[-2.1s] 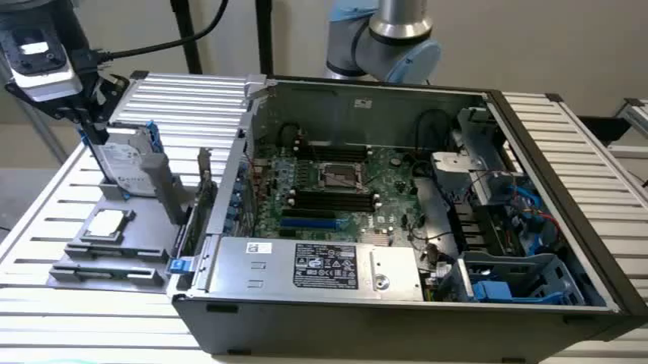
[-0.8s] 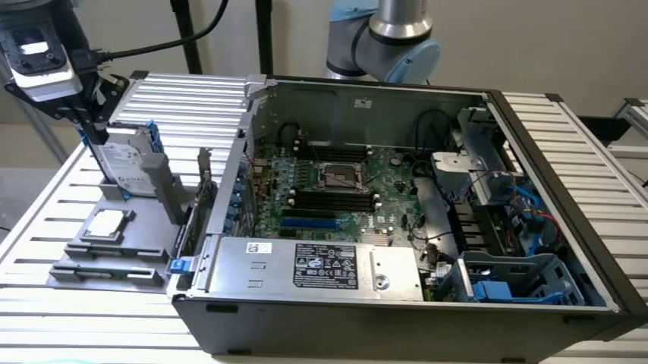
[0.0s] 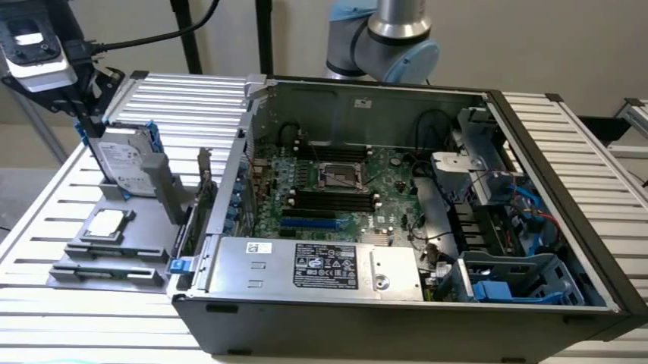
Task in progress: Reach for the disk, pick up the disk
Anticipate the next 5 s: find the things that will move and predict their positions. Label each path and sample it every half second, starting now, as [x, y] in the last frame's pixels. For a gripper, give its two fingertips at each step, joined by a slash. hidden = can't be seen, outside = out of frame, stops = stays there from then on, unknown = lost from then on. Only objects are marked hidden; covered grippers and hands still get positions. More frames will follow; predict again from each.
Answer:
black robot gripper: [93, 136]/[100, 135] [91, 130]/[98, 129] [89, 124]/[96, 122] [88, 118]/[95, 116] stops

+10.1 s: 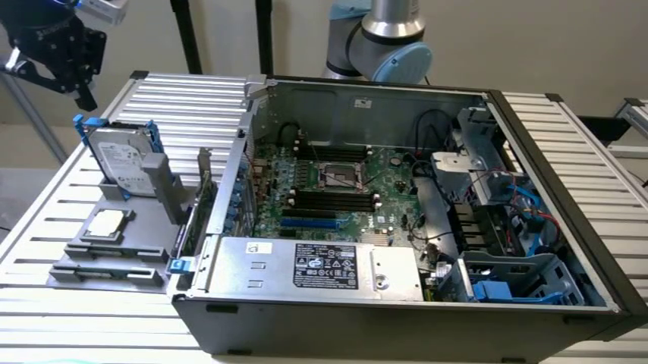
black robot gripper: [87, 110]/[93, 108] [87, 110]/[93, 108] [87, 110]/[93, 108] [87, 110]/[92, 107] [87, 110]/[92, 107] [87, 110]/[92, 107] [85, 113]/[94, 104] [83, 118]/[96, 103] [83, 123]/[98, 104] [84, 127]/[101, 107] [86, 130]/[102, 111]

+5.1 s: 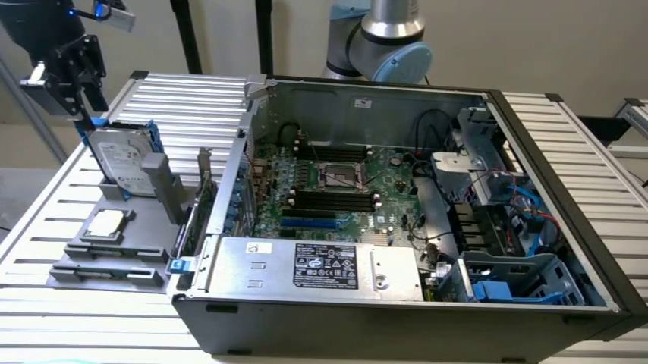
black robot gripper: [86, 130]/[102, 111] [88, 135]/[104, 116] [90, 139]/[106, 119] [91, 142]/[106, 122] [92, 145]/[107, 125] [94, 148]/[108, 127] [95, 150]/[109, 129] [96, 151]/[109, 130] [97, 152]/[110, 131] [98, 151]/[109, 134] [100, 149]/[107, 136]

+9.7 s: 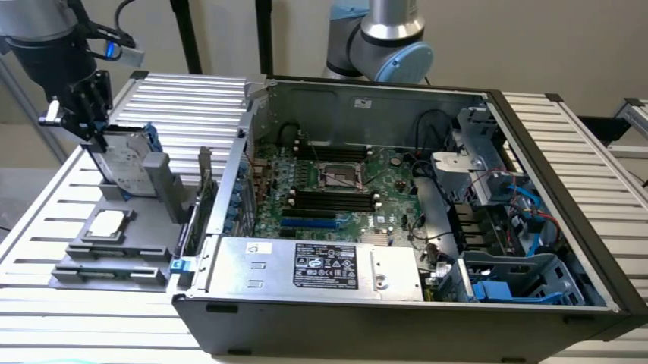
hard disk in blue caddy: [126, 161] [124, 158] [123, 153] [120, 145] [118, 135] [117, 123] [117, 111] [120, 97] [124, 83] [128, 69] [133, 54]
black robot gripper: [98, 152]/[104, 141] [96, 149]/[102, 138] [94, 145]/[100, 133] [89, 135]/[95, 124] [84, 124]/[90, 113] [80, 110]/[86, 99] [78, 97]/[84, 86] [81, 82]/[87, 71] [85, 66]/[91, 56] [90, 50]/[96, 40] [95, 32]/[101, 23]

